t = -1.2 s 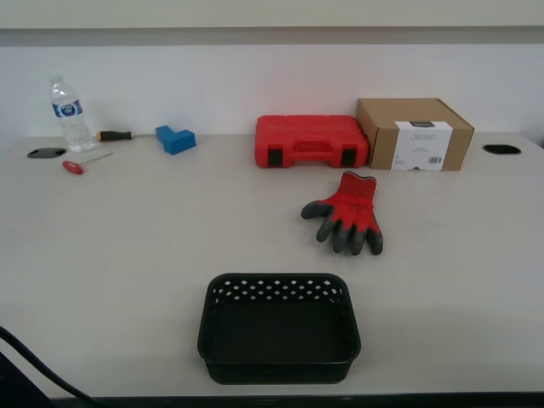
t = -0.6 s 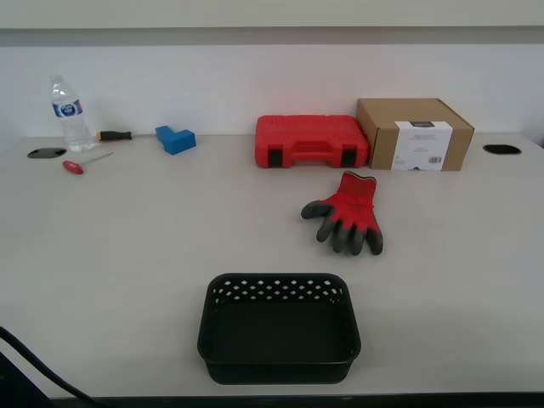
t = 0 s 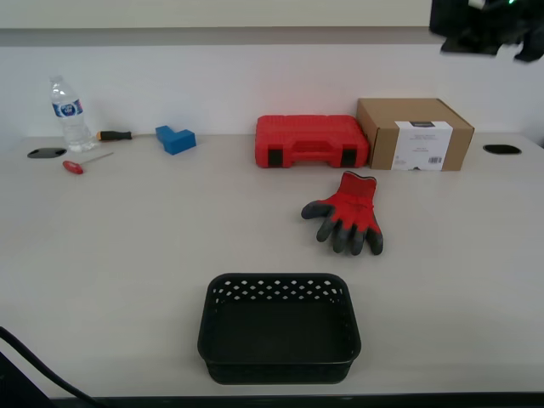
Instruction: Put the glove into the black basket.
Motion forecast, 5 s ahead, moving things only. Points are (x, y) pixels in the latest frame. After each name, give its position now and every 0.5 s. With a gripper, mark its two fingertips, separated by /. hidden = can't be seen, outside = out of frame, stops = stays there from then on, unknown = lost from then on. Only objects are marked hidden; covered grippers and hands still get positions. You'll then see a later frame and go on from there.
red and gray work glove: (348, 214) (348, 214) (348, 214) (348, 214) (348, 214) (348, 214) (344, 211) (316, 193) (281, 169) (269, 236) (270, 302)
robot's right gripper: (441, 49)/(441, 49) (368, 156)/(368, 156) (361, 168)/(362, 168) (361, 186)/(383, 187) (346, 205)/(366, 208) (350, 213)/(362, 215) (355, 213)/(355, 213) (329, 128)/(330, 128) (286, 148)/(287, 148) (269, 208)/(270, 209) (265, 278)/(265, 278)

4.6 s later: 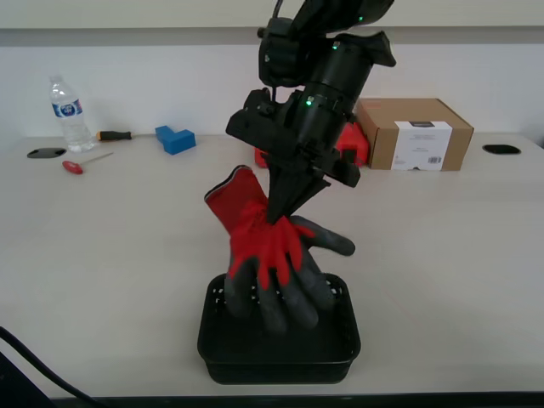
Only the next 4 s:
red and gray work glove: (268, 252) (270, 313) (266, 316) (267, 319) stops
black plastic basket: (279, 328) (279, 328) (271, 328) stops
robot's right gripper: (267, 220)/(267, 220) (265, 284)/(265, 284) (261, 297)/(262, 297) (256, 291)/(274, 290) (205, 112)/(222, 115) (245, 91)/(261, 94) stops

